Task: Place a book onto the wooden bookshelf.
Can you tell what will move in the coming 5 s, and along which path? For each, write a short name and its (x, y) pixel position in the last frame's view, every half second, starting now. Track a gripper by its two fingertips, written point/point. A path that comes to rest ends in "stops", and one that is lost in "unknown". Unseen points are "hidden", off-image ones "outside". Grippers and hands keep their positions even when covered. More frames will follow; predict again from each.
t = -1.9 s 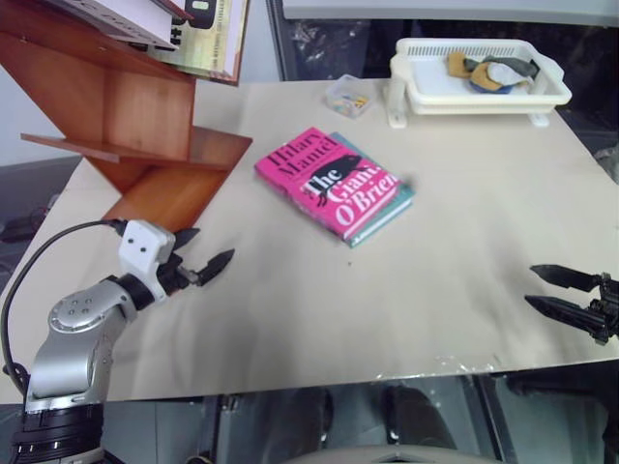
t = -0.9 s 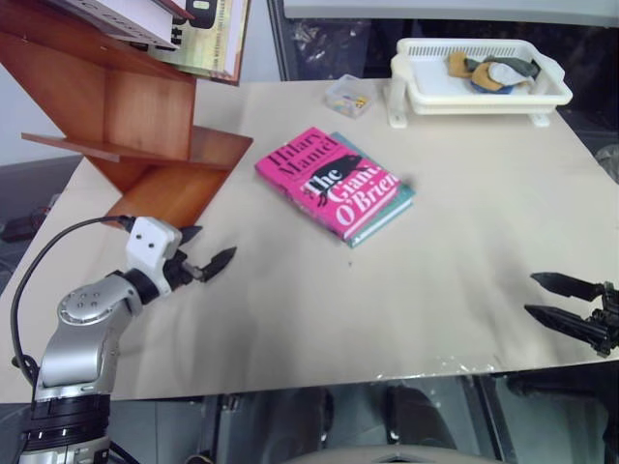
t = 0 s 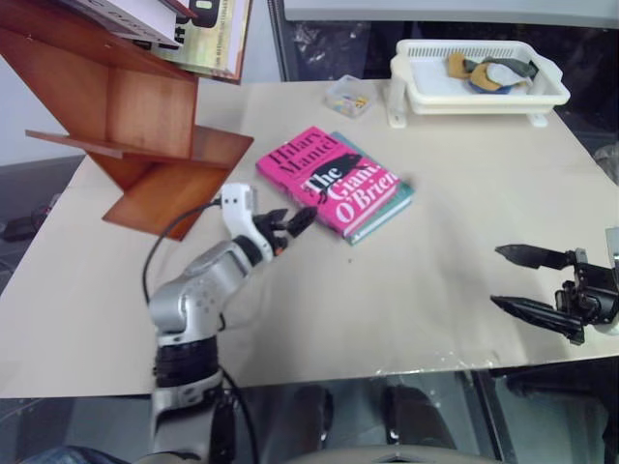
pink hardcover book: (328, 182) (328, 182) (328, 182) (328, 182) (329, 176) (328, 159) (370, 125) (329, 101) (288, 108) (241, 135) (196, 134)
left gripper: (288, 209)/(318, 208) (302, 203)/(320, 186) (301, 197)/(309, 174) (303, 189)/(309, 170) (298, 189)/(302, 173) (297, 168)/(302, 159) (345, 120)/(355, 129) (330, 91)/(329, 114) (291, 93)/(283, 119) (236, 120)/(225, 147) (184, 118)/(174, 146)
right gripper: (494, 249)/(490, 298) (496, 256)/(488, 303) (497, 260)/(486, 305) (496, 260)/(487, 306) (497, 259)/(487, 306) (499, 251)/(491, 297) (514, 223)/(516, 262) (540, 186)/(558, 212) (511, 184)/(522, 204) (502, 178)/(510, 197) (494, 169)/(508, 192)

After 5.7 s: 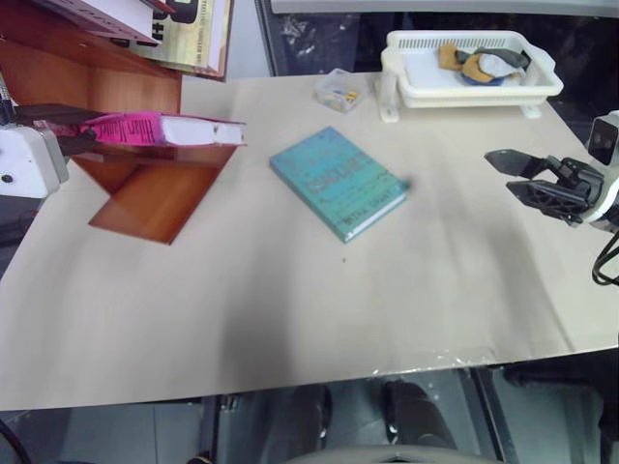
pink hardcover book: (133, 132) (118, 134) (106, 134) (103, 143) stops
left gripper: (110, 115)/(103, 144) (99, 118)/(92, 147) (85, 118)/(82, 148) (64, 95)/(84, 160) (56, 98)/(77, 160) (79, 111)/(101, 170) (93, 100)/(111, 167) (115, 107)/(129, 174) (178, 119)/(191, 183) (245, 161)/(249, 213) (216, 168)/(220, 217)
right gripper: (485, 156)/(506, 185) (486, 160)/(505, 189) (486, 169)/(502, 197) (485, 171)/(501, 199) (487, 170)/(504, 198) (489, 170)/(503, 198) (490, 168)/(503, 196) stops

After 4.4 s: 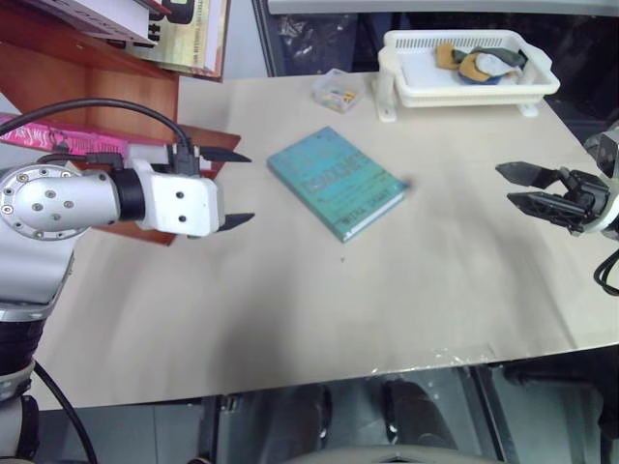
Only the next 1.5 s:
left gripper: (252, 160)/(255, 214) (221, 166)/(225, 215) (219, 174)/(225, 222) (238, 178)/(249, 226)

